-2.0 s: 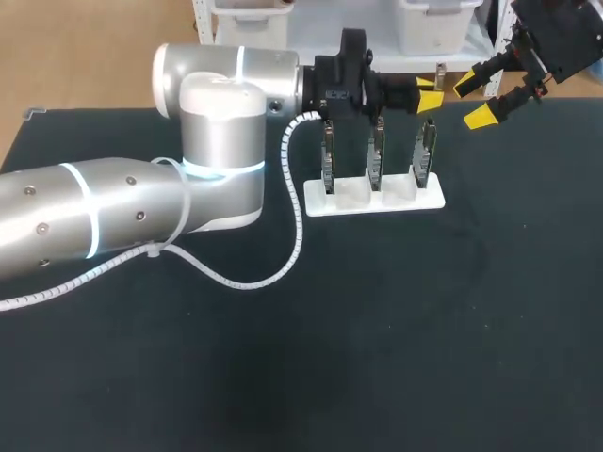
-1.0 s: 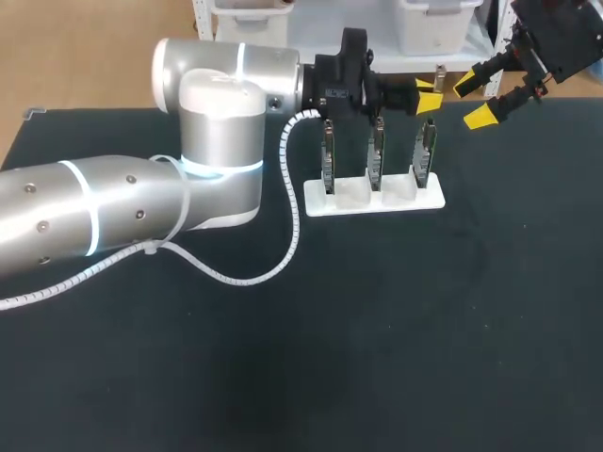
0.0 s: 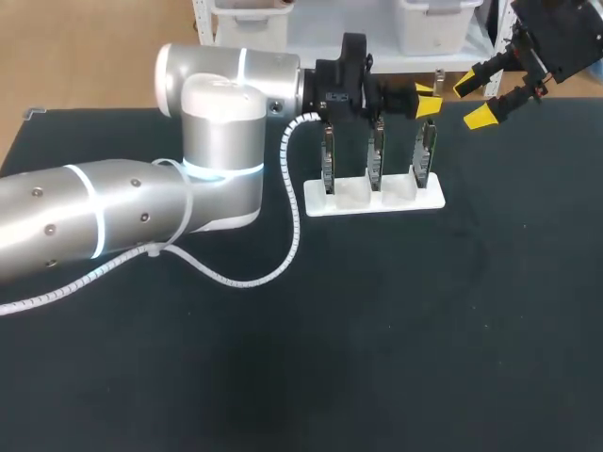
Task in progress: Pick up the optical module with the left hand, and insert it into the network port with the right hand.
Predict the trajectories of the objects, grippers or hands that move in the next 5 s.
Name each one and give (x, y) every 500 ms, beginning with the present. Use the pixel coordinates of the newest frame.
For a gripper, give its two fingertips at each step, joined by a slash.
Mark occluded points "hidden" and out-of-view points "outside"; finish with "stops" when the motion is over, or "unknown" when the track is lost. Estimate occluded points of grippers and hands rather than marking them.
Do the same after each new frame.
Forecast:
robot's left gripper: (437, 99)/(439, 103) (437, 98)/(439, 102) (438, 97)/(439, 102) (438, 97)/(439, 102) (438, 97)/(439, 102) (438, 97)/(439, 102) (438, 97)/(439, 102) (438, 97)/(439, 102) (438, 97)/(439, 102) (437, 94)/(440, 105) (435, 84)/(443, 114)
robot's right gripper: (467, 122)/(457, 93) (467, 122)/(457, 93) (467, 122)/(457, 93) (467, 121)/(457, 93) (457, 102)/(447, 69) (444, 96)/(433, 64) (444, 93)/(430, 61) (444, 93)/(430, 62) (439, 83)/(434, 74) (439, 80)/(436, 76) (442, 79)/(440, 74)

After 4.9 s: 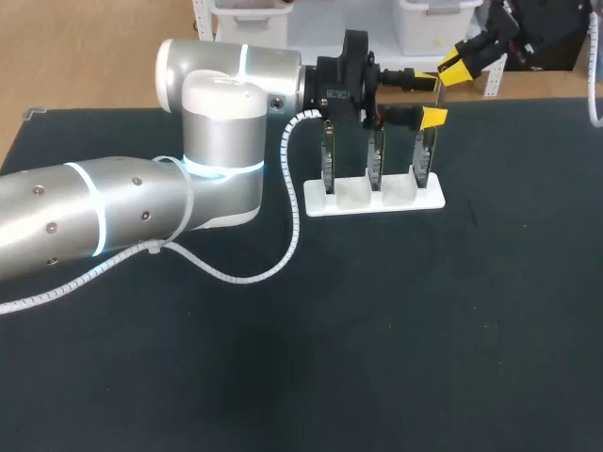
robot's left gripper: (435, 85)/(443, 114) (433, 75)/(442, 108) (414, 75)/(425, 104) (417, 87)/(432, 113) (417, 91)/(432, 117) (415, 94)/(429, 124) stops

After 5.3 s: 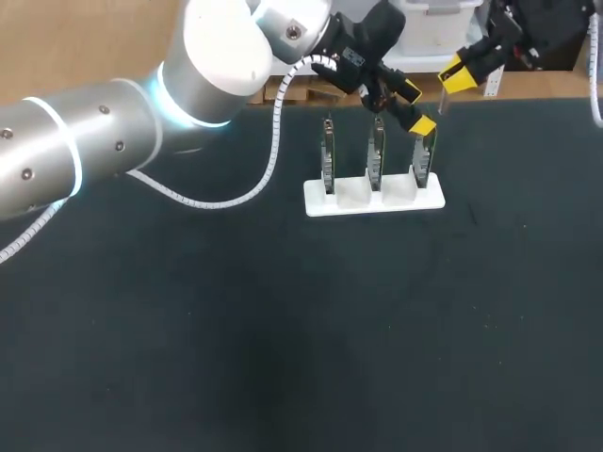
small silver optical module: (444, 98) (447, 100) (450, 102) (449, 103) (441, 103) (437, 106) stops
robot's right gripper: (445, 86)/(442, 81) (449, 84)/(446, 80) (451, 90)/(448, 85) (449, 92)/(446, 87) (440, 91)/(437, 86) (437, 95)/(434, 90) stops

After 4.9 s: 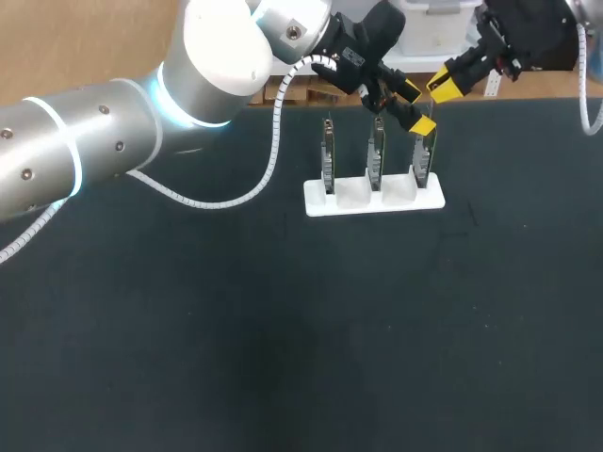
small silver optical module: (434, 108) (433, 109) (433, 108) (433, 108) (435, 109) (434, 108) (433, 111) (432, 113) (433, 117) stops
robot's right gripper: (433, 96)/(431, 92) (432, 98)/(430, 93) (432, 98)/(430, 92) (433, 97)/(431, 92) (435, 97)/(433, 92) (434, 96)/(432, 91) (431, 98)/(429, 93) (432, 101)/(430, 96) (433, 107)/(431, 102) (435, 112)/(433, 107) (435, 116)/(433, 111)

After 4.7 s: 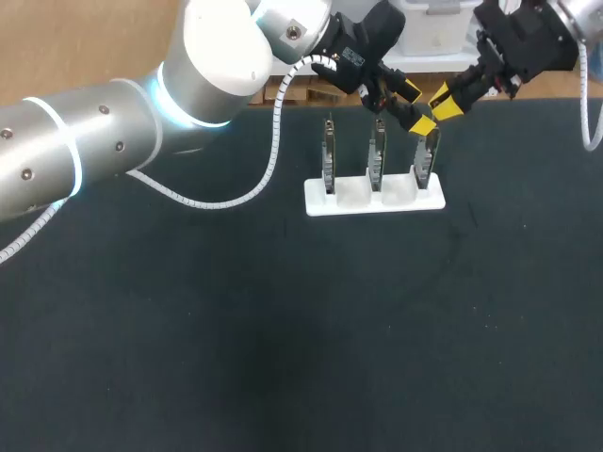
robot's right gripper: (435, 114)/(433, 109) (436, 120)/(432, 110) (446, 116)/(436, 86) (471, 113)/(462, 82) (479, 105)/(474, 88) (467, 95)/(467, 95) (440, 96)/(440, 96) (427, 96)/(426, 96) (428, 101)/(428, 101) (429, 107)/(429, 107) (428, 110)/(428, 110)

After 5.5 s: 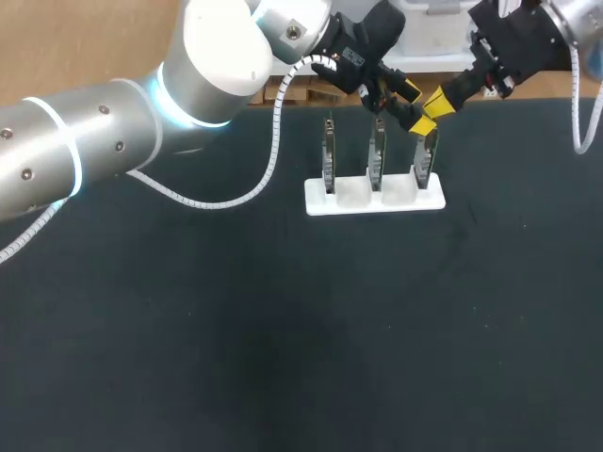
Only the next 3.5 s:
robot's left gripper: (416, 98)/(428, 128) (416, 98)/(428, 128) (416, 98)/(428, 128) (416, 98)/(428, 128) (416, 98)/(428, 128) (418, 91)/(430, 122) (390, 73)/(408, 107) (354, 83)/(380, 118)
robot's right gripper: (428, 112)/(428, 112) (427, 113)/(427, 112) (427, 115)/(427, 115) (424, 108)/(424, 108) (440, 91)/(440, 91) (463, 80)/(463, 80) (477, 75)/(477, 75) (485, 72)/(485, 72)

